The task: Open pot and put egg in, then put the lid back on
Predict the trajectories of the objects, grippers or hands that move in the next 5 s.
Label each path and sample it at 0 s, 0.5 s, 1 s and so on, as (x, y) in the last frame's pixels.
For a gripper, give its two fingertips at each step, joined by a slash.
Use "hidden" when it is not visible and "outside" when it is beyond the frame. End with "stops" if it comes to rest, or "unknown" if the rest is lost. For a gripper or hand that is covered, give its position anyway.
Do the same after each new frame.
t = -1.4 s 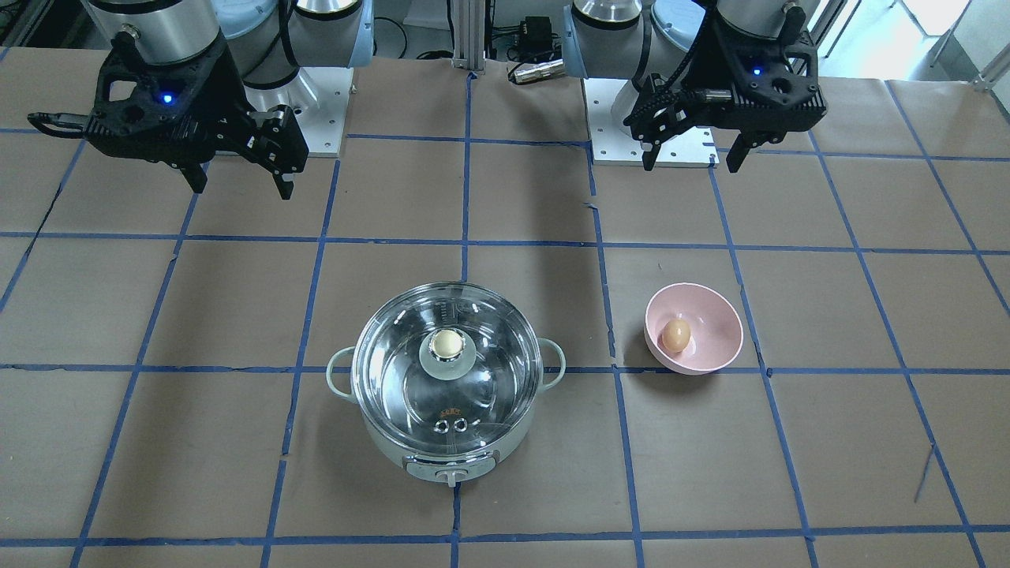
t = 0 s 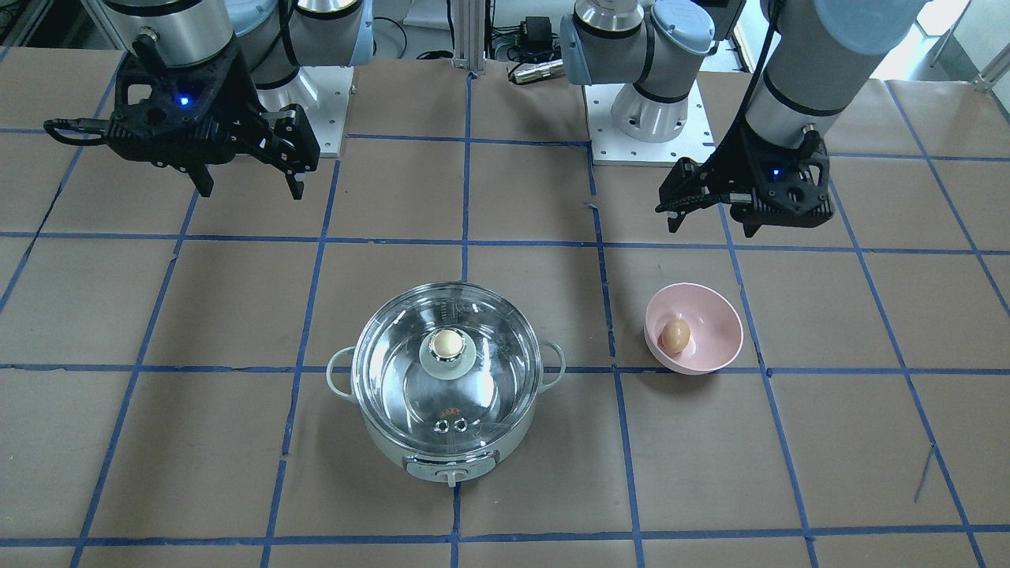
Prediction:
glass pot lid with knob: (447, 361) (447, 361) (447, 361) (447, 361) (447, 361) (443, 357) (432, 345) (421, 333) (380, 308) (304, 268) (229, 227)
robot's left gripper: (742, 234)/(674, 229) (745, 287)/(680, 272) (752, 305)/(693, 290) (734, 326)/(679, 309) (725, 330)/(672, 310) (727, 327)/(674, 310) (714, 328)/(662, 313) (711, 332)/(660, 320) (708, 337)/(657, 328) stops
robot's right gripper: (298, 202)/(216, 198) (338, 273)/(256, 272) (438, 346)/(363, 341) (477, 354)/(408, 348) (472, 362)/(410, 356) (465, 364)/(421, 360) (463, 363)/(425, 360) (461, 347)/(421, 345) (361, 274)/(316, 270) (220, 205)/(173, 202) (210, 197)/(164, 195)

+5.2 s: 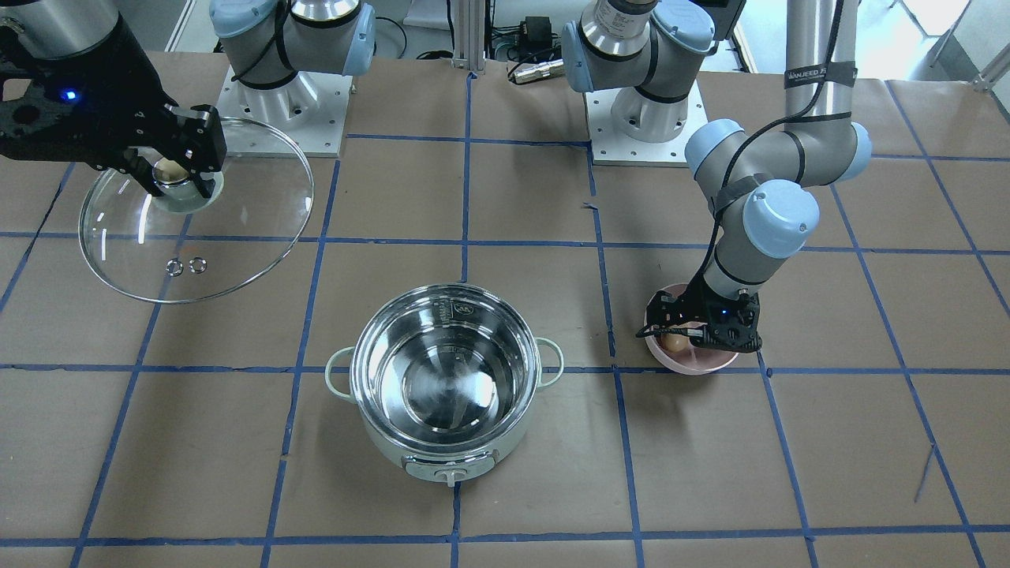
brown egg: (675, 336) (676, 337) (678, 338) (679, 339) (683, 340) (683, 345) (660, 349) (634, 352) (563, 363) (492, 374) (484, 382)
robot's left gripper: (705, 338)/(657, 332) (701, 337)/(656, 331) (696, 337)/(661, 332) (691, 337)/(665, 334) (693, 338)/(667, 335) (709, 341)/(681, 338) (714, 339)/(684, 337) (648, 349)/(614, 346) (570, 359)/(535, 355) (512, 370)/(478, 365) (496, 374)/(464, 368)

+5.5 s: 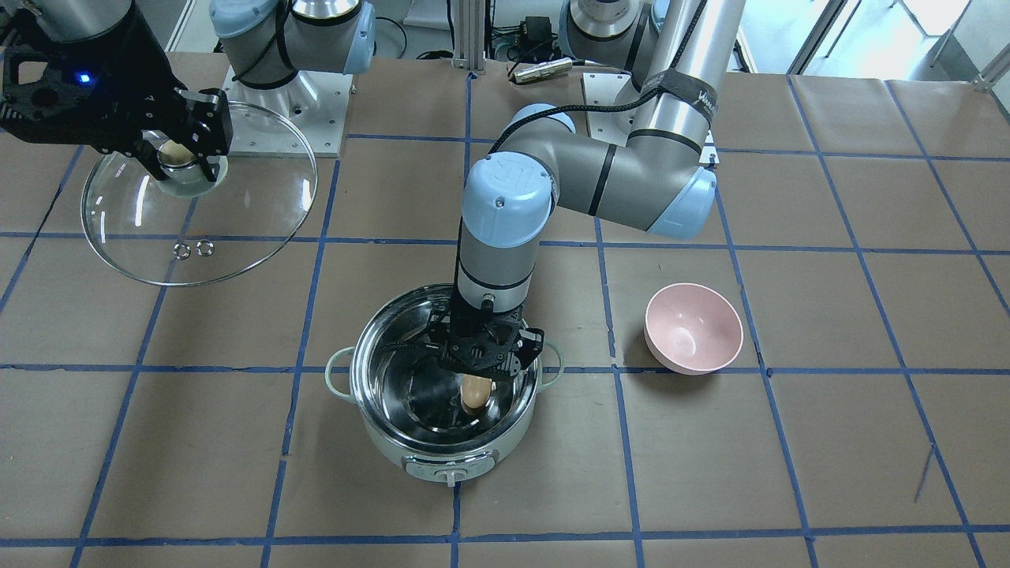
glass pot lid with knob: (199, 192) (199, 195) (261, 256) (337, 323) (435, 353) (443, 363) stops
brown egg: (477, 390) (489, 388) (495, 390) stops
robot's left gripper: (498, 375)/(462, 368) (567, 377)/(498, 369) (673, 279)/(597, 280) (706, 204)/(631, 207) (742, 184)/(666, 189) (737, 185)/(662, 190) (734, 186)/(660, 190) (738, 182)/(662, 186) (748, 170)/(671, 172) stops
robot's right gripper: (216, 180)/(169, 179) (216, 181)/(168, 180) (236, 214)/(187, 215) (360, 313)/(314, 314) (454, 355)/(414, 353) (465, 365)/(426, 363) stops

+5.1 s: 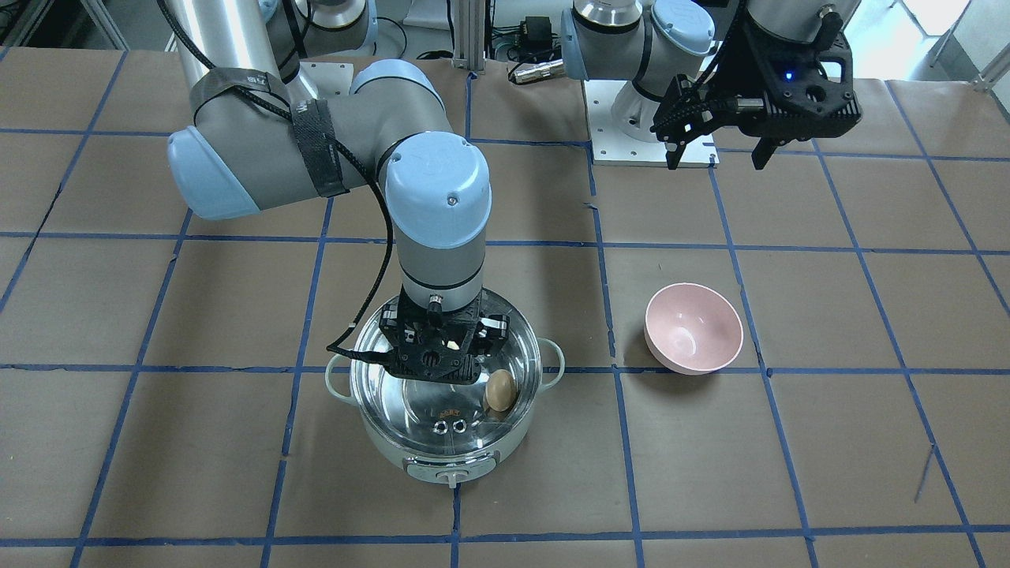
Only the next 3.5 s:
robot's right gripper: (466, 365)/(428, 361) (467, 364)/(429, 360) (467, 364)/(429, 360) (474, 347)/(402, 341) (387, 262)/(304, 252) (300, 202)/(215, 197) (286, 195)/(198, 191) (285, 194)/(197, 190)

